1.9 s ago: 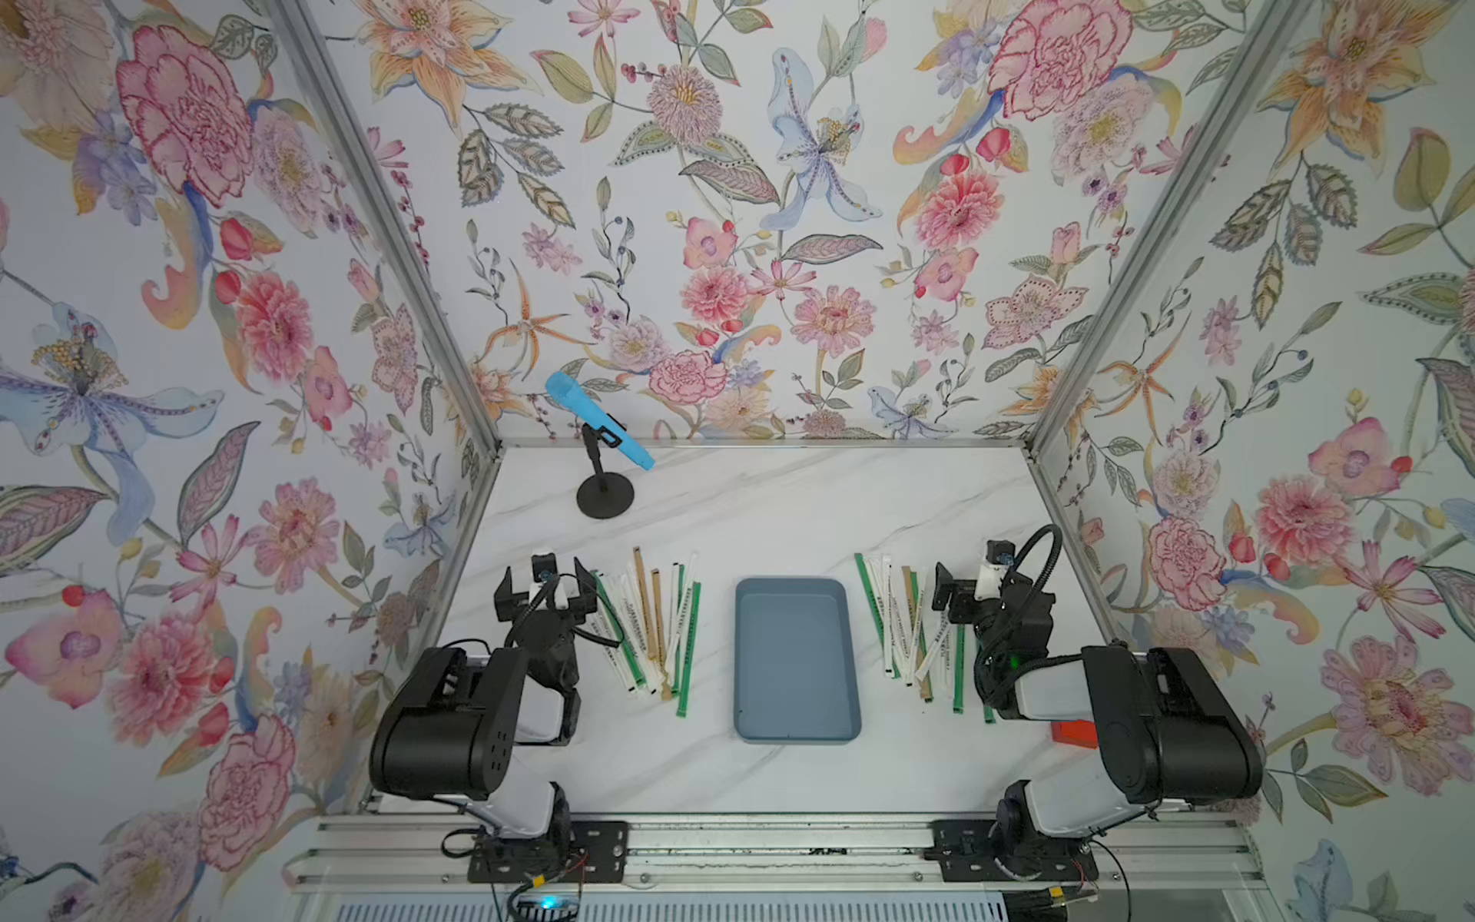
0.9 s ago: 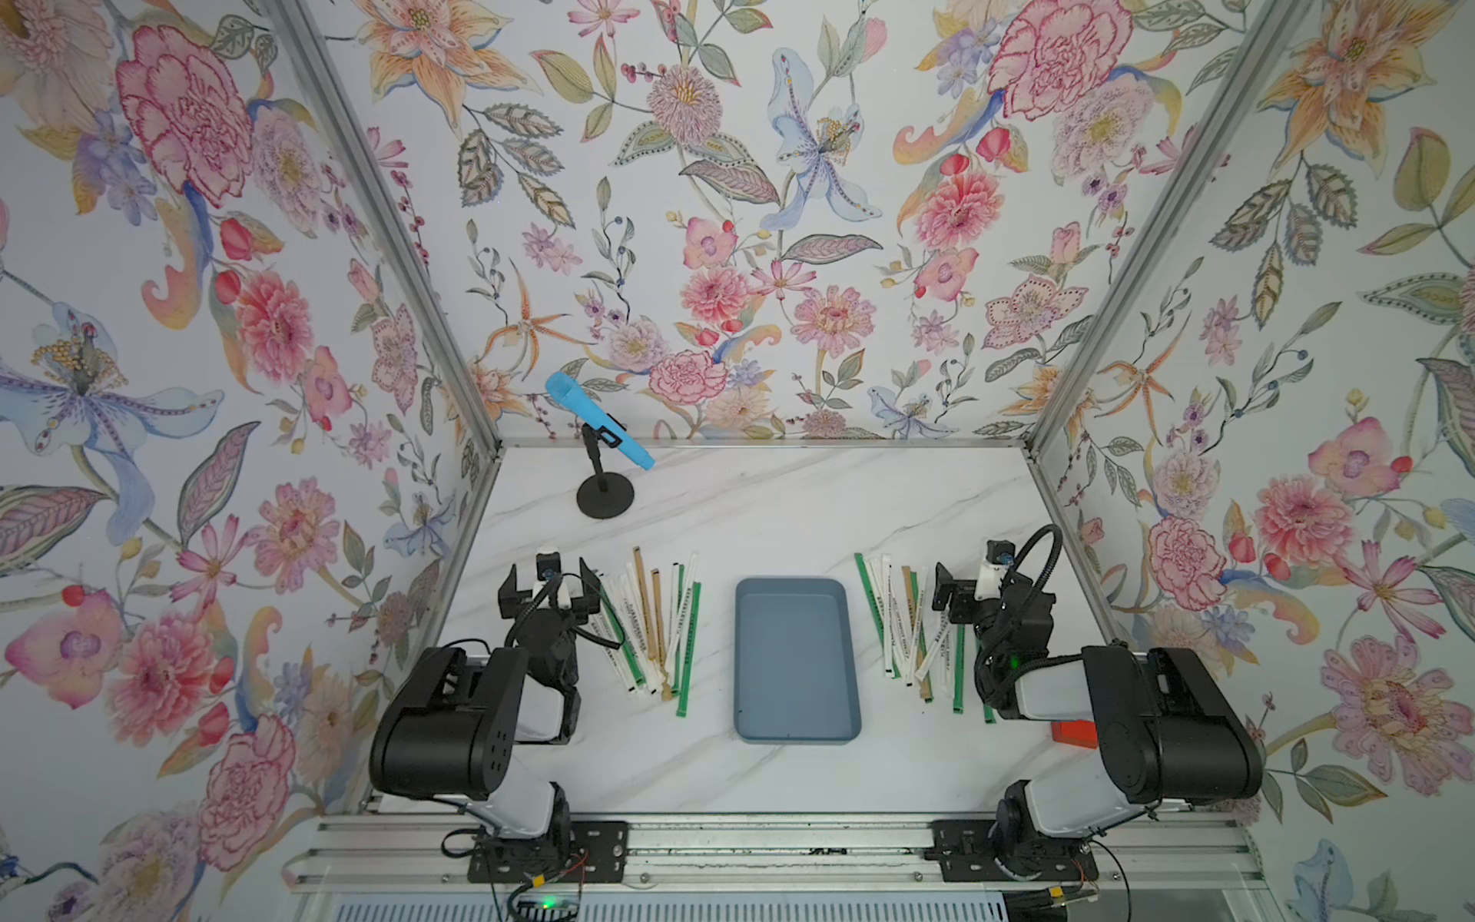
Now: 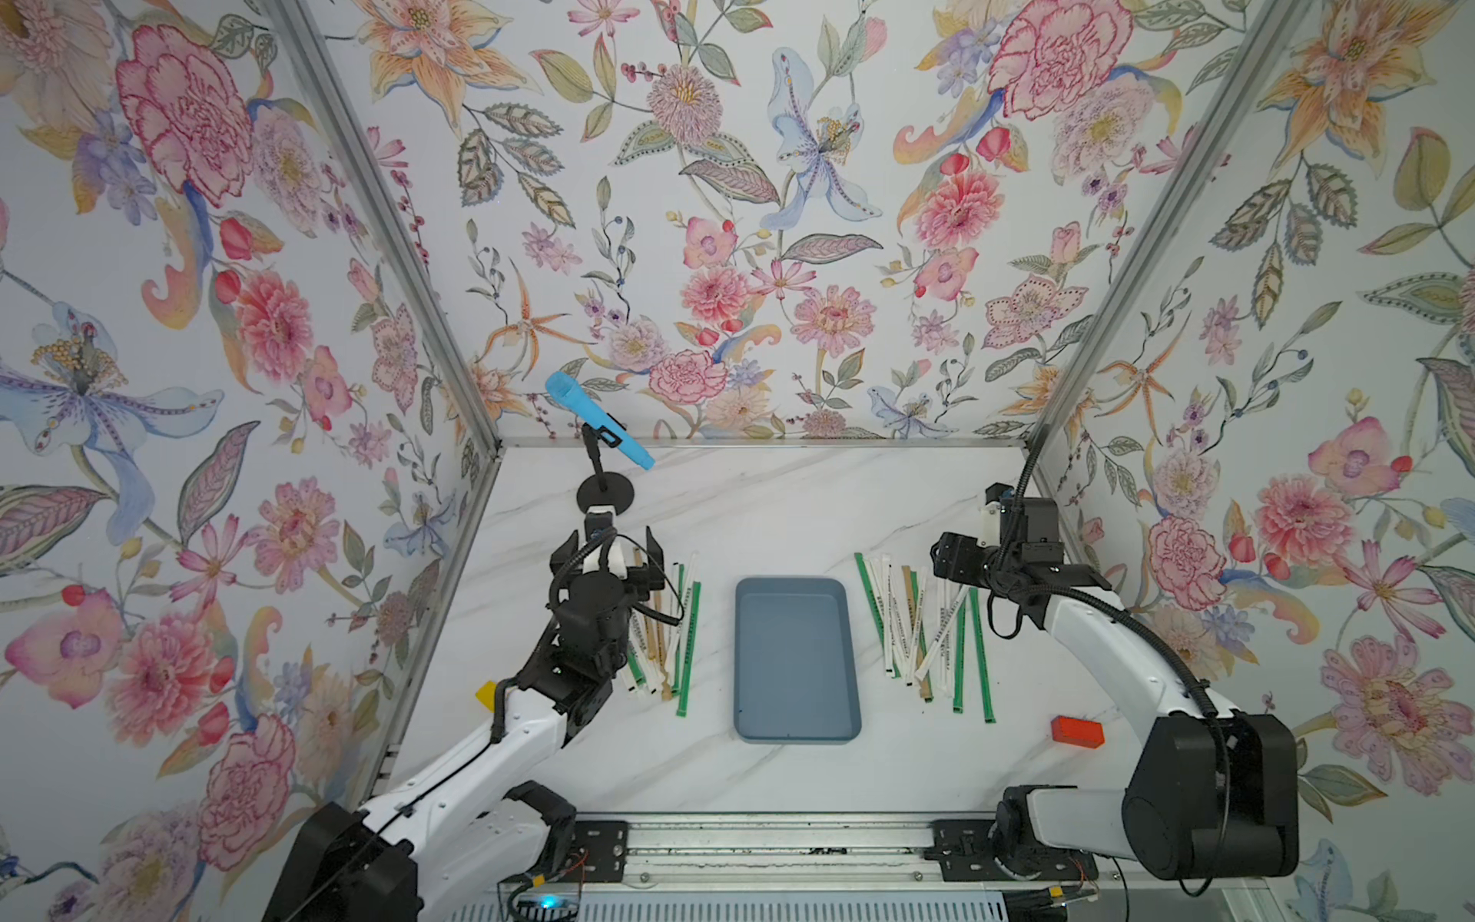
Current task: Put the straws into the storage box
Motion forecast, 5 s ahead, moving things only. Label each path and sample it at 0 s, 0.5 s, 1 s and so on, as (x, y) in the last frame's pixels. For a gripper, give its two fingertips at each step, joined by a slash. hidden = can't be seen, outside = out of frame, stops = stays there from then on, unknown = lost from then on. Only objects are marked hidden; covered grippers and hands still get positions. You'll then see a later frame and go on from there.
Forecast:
white wrapped straw: (940, 634) (940, 634) (940, 634) (935, 632) (908, 622) (838, 635) (822, 639) (819, 643) (817, 647) (809, 655) (804, 662)
left gripper: (572, 532)/(648, 526) (643, 539)/(714, 549) (631, 549)/(705, 553) (626, 552)/(699, 555) (625, 562)/(696, 567) (641, 592)/(692, 599) (653, 608)/(691, 614) (657, 613)/(690, 619) (660, 618)/(689, 623) (665, 623)/(692, 627) (674, 629)/(699, 635)
right gripper: (933, 546)/(952, 539) (910, 609)/(929, 602) (913, 618)/(936, 613) (917, 612)/(934, 609) (893, 603)/(908, 601) (826, 616)/(838, 614) (811, 624)/(823, 622) (810, 631)/(822, 629) (809, 638)/(821, 636) stops

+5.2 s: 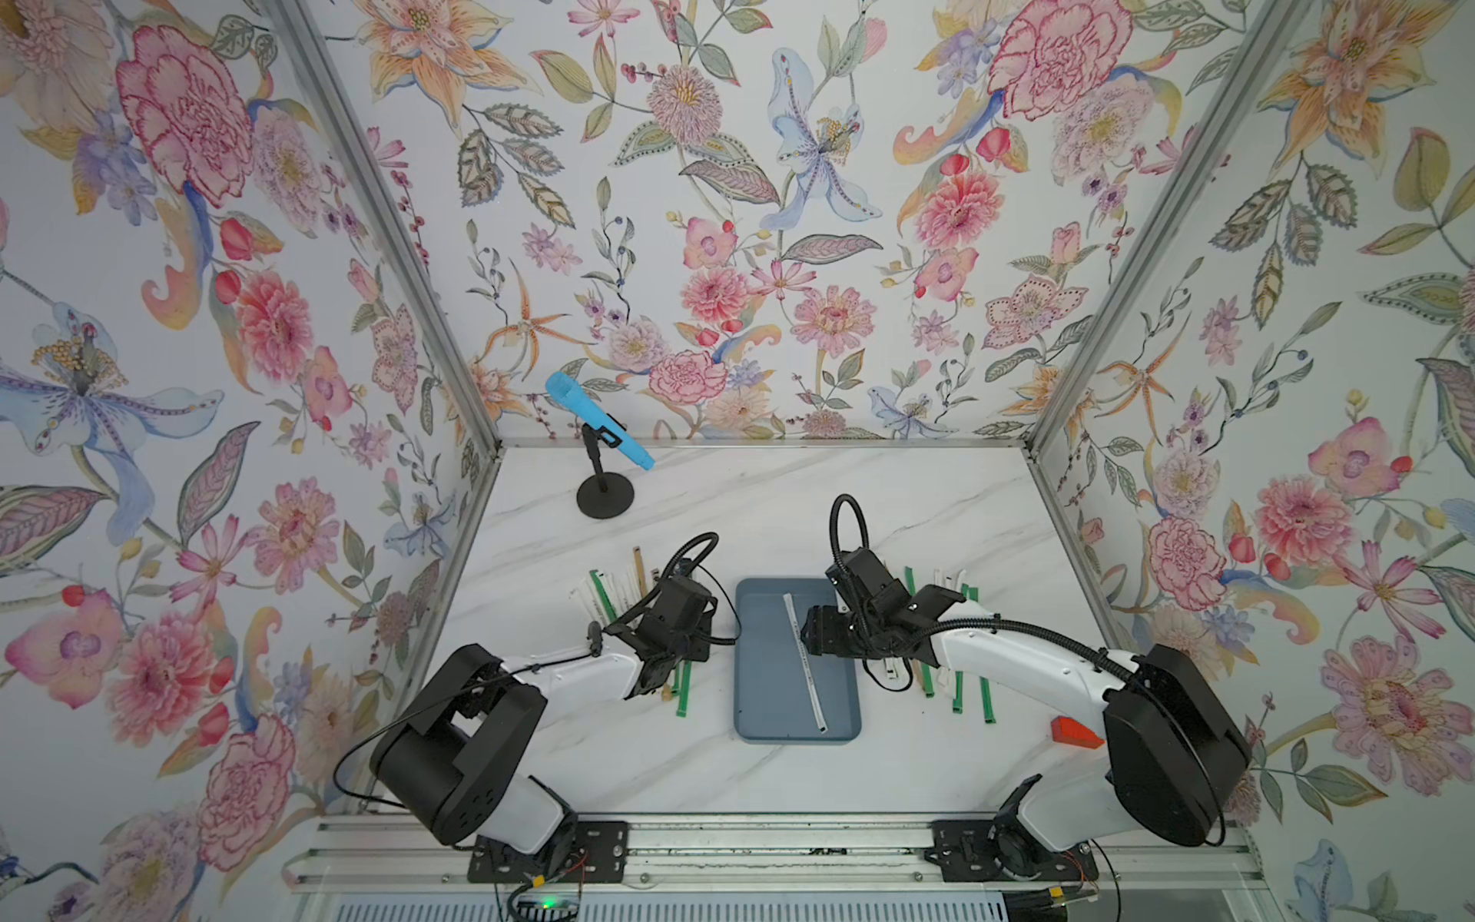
white wrapped straw: (675, 634) (680, 634) (680, 634) (685, 634) (685, 634) (685, 634) (685, 634) (686, 634) (687, 634) (691, 633) (711, 631)
left gripper: (678, 632)/(703, 638) (685, 636)/(703, 641) (685, 636)/(701, 641) (691, 643)/(710, 648) (691, 643)/(710, 648) (693, 641)/(709, 645) (694, 639)/(708, 644) (694, 642)/(710, 647) (694, 643)/(709, 648) (696, 640)/(709, 645) (710, 636)/(722, 640)
right gripper: (802, 636)/(814, 625) (844, 615)/(857, 604) (850, 622)/(864, 609) (850, 627)/(864, 613) (854, 629)/(868, 613) (855, 629)/(869, 613) (855, 629)/(869, 613) (855, 629)/(871, 613) (856, 630)/(871, 614) (864, 632)/(878, 615) (883, 632)/(897, 616)

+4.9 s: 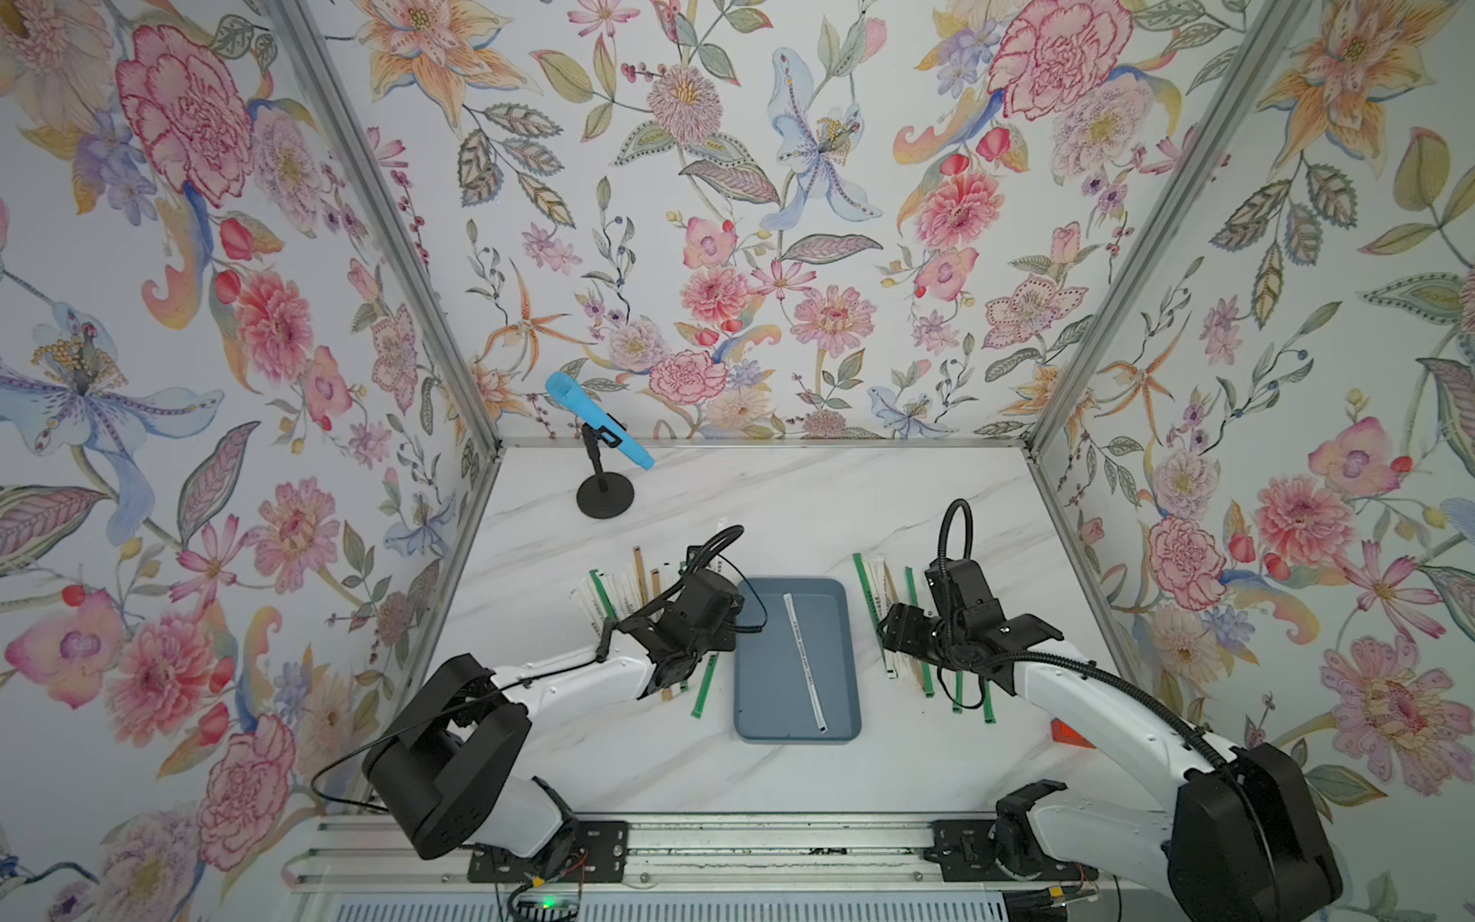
white wrapped straw: (703, 629) (763, 643) (771, 647) (772, 651) stops
green wrapped straw: (920, 634) (920, 634) (920, 634) (920, 634) (919, 634) (914, 634) (901, 636) (851, 651) (826, 671) (819, 674) (814, 669)
left gripper: (703, 632)/(714, 636) (754, 663)/(766, 667) (762, 680)/(773, 685) (764, 685)/(777, 690) (766, 681)/(785, 688) (768, 683)/(790, 690) (772, 684)/(795, 691) (770, 661)/(793, 671) (731, 662)/(754, 672) (711, 669)/(734, 677) (709, 672)/(732, 680)
right gripper: (880, 632)/(894, 615) (898, 634)/(915, 617) (893, 630)/(909, 614) (906, 621)/(922, 613) (909, 618)/(921, 614) (907, 619)/(916, 615) (896, 616)/(905, 611) (846, 632)/(855, 627) (823, 655)/(832, 651) (816, 659)/(826, 653) (810, 652)/(821, 644)

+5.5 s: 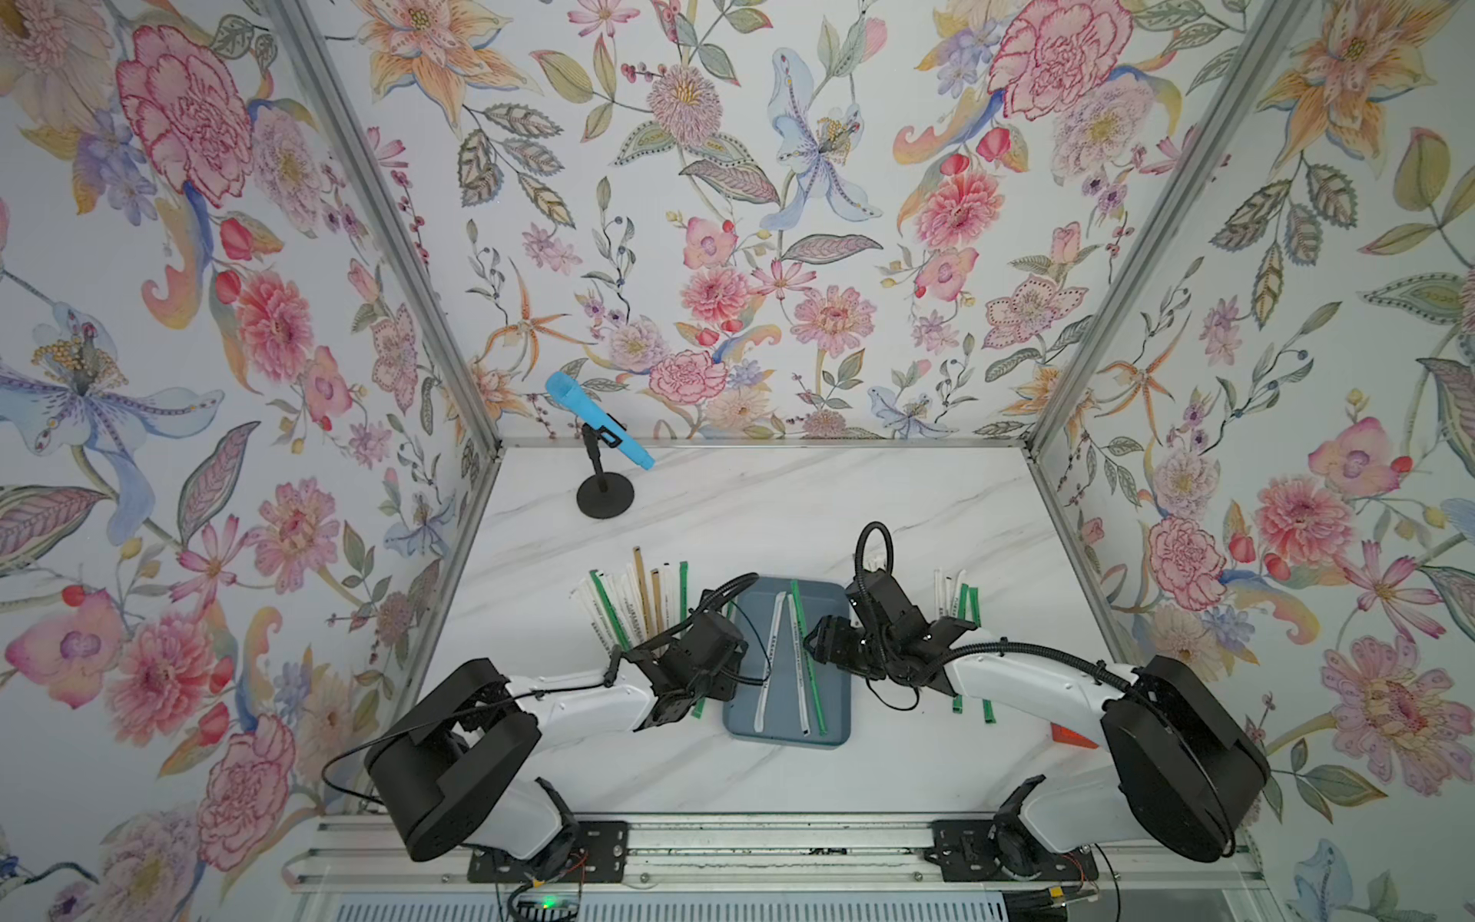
green wrapped straw: (717, 650) (717, 650) (712, 650) (708, 650) (713, 650) (724, 652) (726, 652) (726, 652) (726, 652) (731, 651) (752, 647)
left gripper: (708, 675)/(731, 682) (708, 675)/(731, 682) (708, 675)/(728, 682) (703, 675)/(724, 682) (707, 676)/(727, 683) (724, 680)/(745, 686) (731, 677)/(754, 684) (714, 675)/(737, 682) (716, 675)/(737, 682) (724, 674)/(735, 679) (742, 668)/(754, 673)

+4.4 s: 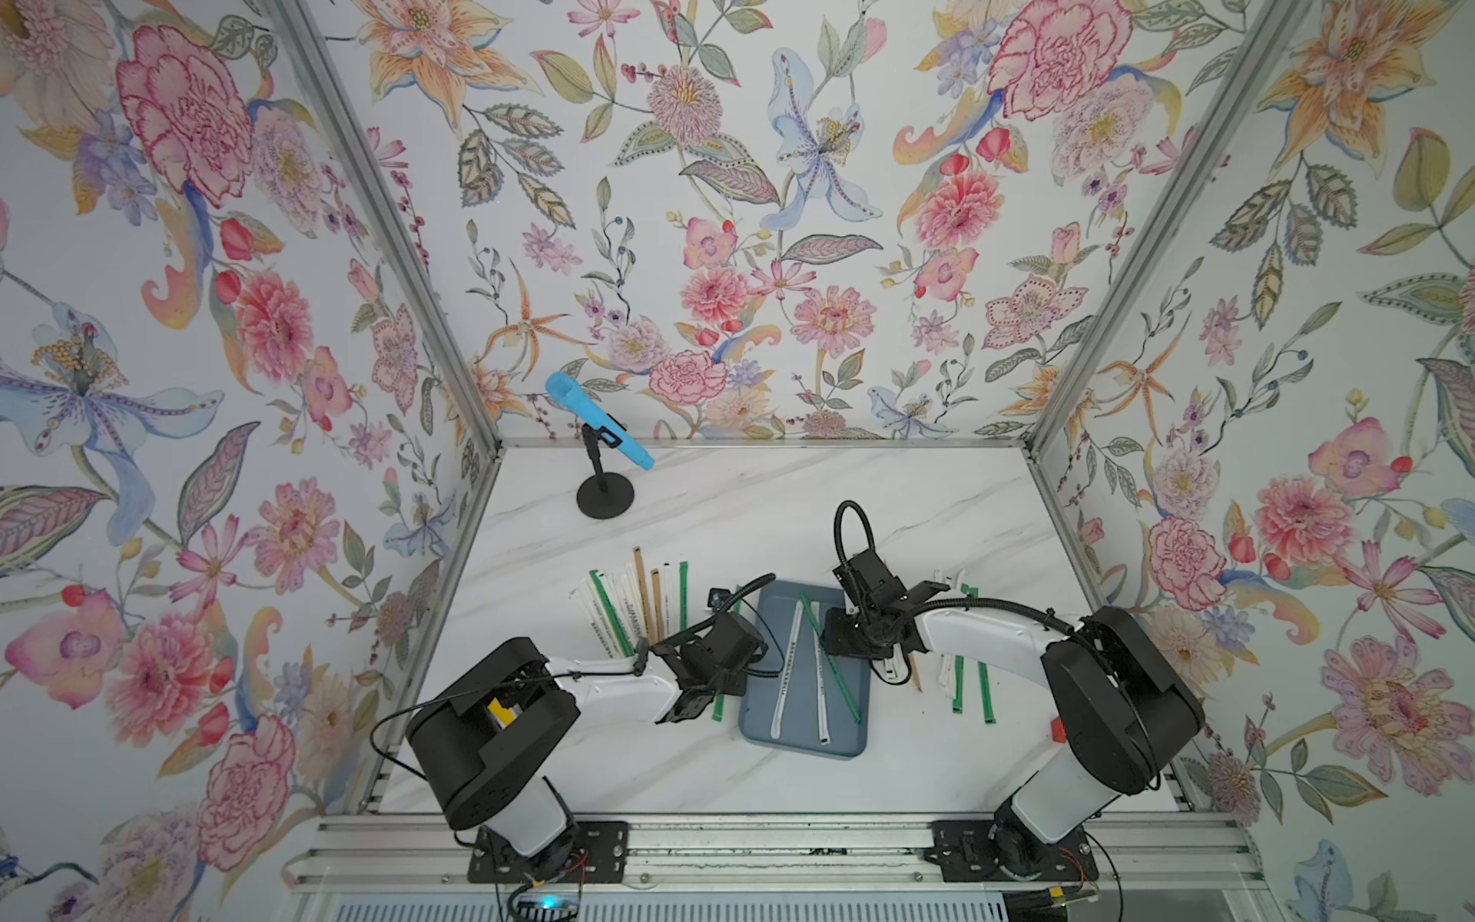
green wrapped straw: (728, 652) (747, 645) (786, 657) stops
left gripper: (721, 675)/(733, 680) (737, 666)/(749, 671) (772, 680)/(784, 685) (777, 676)/(794, 682) (782, 663)/(802, 672) (789, 646)/(811, 656) (789, 628)/(812, 640) (768, 617)/(791, 628) (727, 630)/(750, 642) (710, 645)/(733, 657) (697, 644)/(720, 655)
right gripper: (823, 641)/(832, 634) (825, 638)/(834, 632) (825, 638)/(834, 632) (824, 636)/(834, 628) (823, 636)/(834, 627) (823, 635)/(835, 625) (830, 631)/(844, 619) (855, 621)/(871, 606) (903, 625)/(919, 607) (945, 642)/(963, 628) (960, 653)/(980, 644)

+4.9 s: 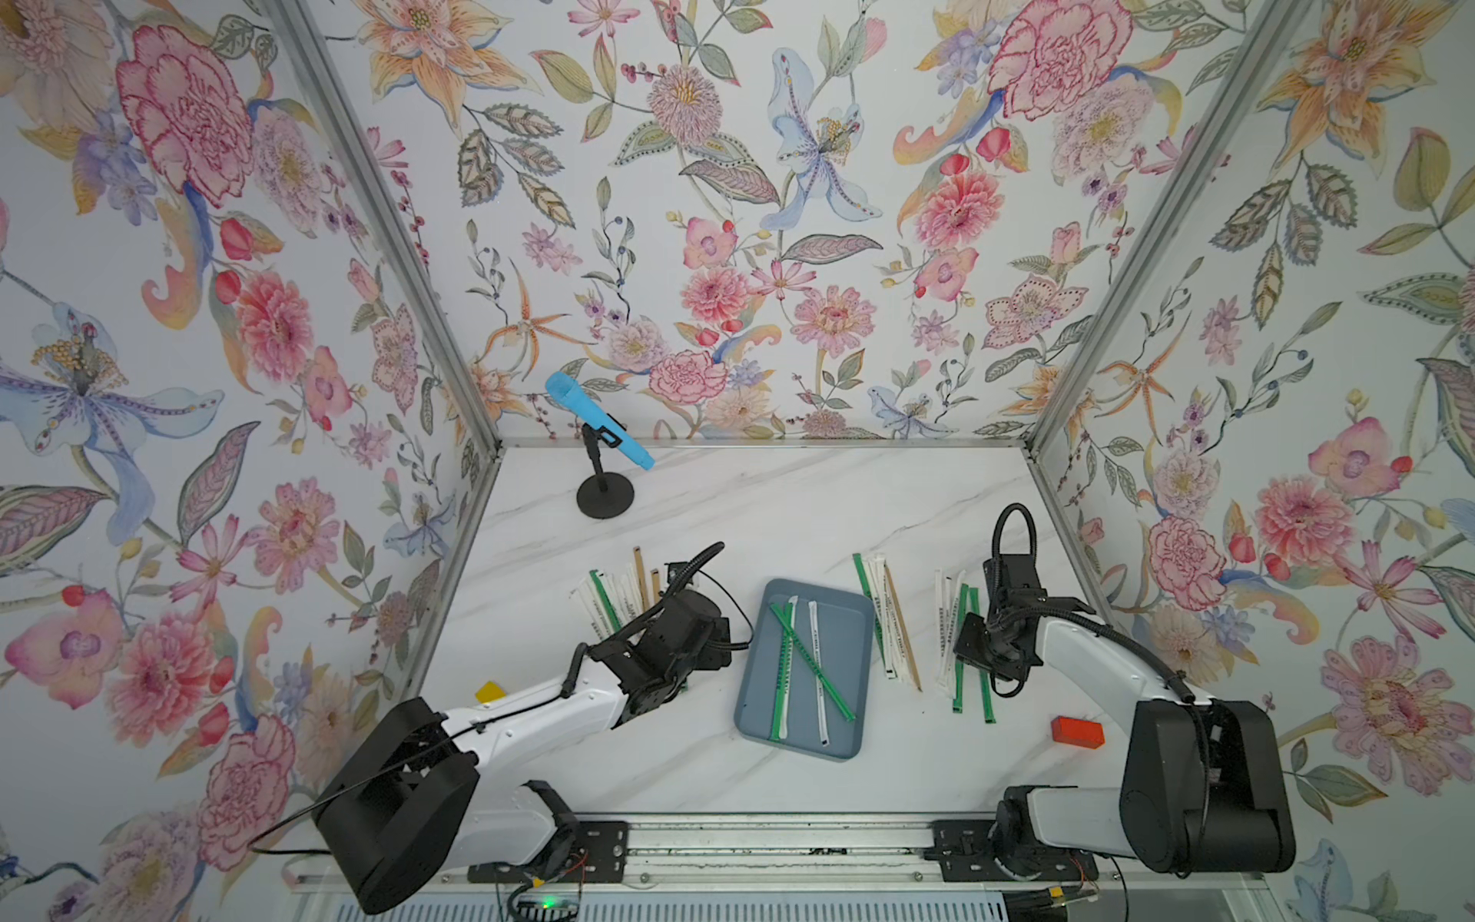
green wrapped straw: (982, 655) (981, 655) (980, 655) (923, 652) (833, 649) (809, 669) (798, 678) stops
green wrapped straw: (682, 625) (682, 625) (682, 625) (682, 625) (682, 625) (682, 625) (682, 625) (685, 625) (698, 621) (754, 626) (784, 647)
left gripper: (703, 645)/(726, 657) (681, 639)/(705, 649) (659, 632)/(684, 642) (653, 626)/(678, 634) (657, 620)/(683, 627) (667, 618)/(691, 625) (675, 618)/(696, 625) (682, 621)/(697, 626) (694, 618)/(706, 623) (748, 629)/(759, 634) (782, 645)/(793, 650)
right gripper: (959, 652)/(980, 643) (964, 653)/(981, 646) (968, 654)/(983, 649) (915, 656)/(928, 651) (829, 657)/(840, 652) (815, 664)/(828, 652) (824, 651)/(839, 636) (848, 642)/(866, 626) (874, 636)/(895, 620) (892, 636)/(915, 620) (924, 641)/(944, 624)

